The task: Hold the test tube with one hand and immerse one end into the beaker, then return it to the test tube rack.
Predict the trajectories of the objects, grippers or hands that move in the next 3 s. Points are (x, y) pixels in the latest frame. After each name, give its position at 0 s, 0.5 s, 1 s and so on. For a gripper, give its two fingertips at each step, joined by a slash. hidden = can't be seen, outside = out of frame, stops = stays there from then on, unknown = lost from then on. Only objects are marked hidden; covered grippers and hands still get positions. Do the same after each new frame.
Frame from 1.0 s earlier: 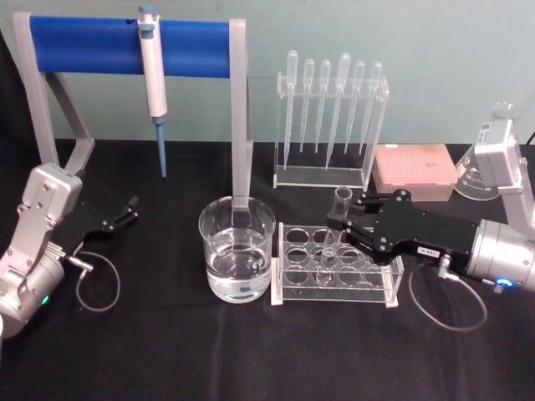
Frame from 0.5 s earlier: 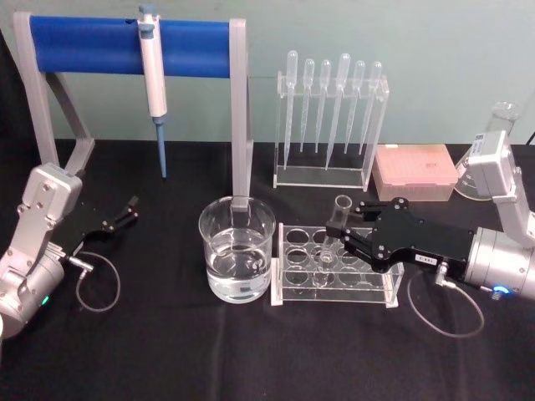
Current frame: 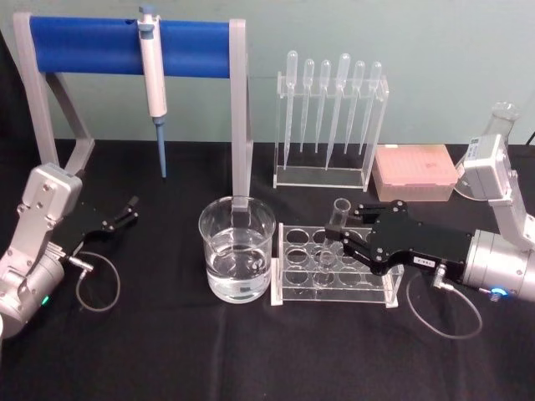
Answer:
robot's right gripper: (330, 233)/(336, 221) (325, 239)/(337, 214) (328, 212)/(355, 166) (372, 163)/(414, 135) (396, 173)/(445, 155) (394, 180)/(445, 164) (394, 179)/(444, 162)

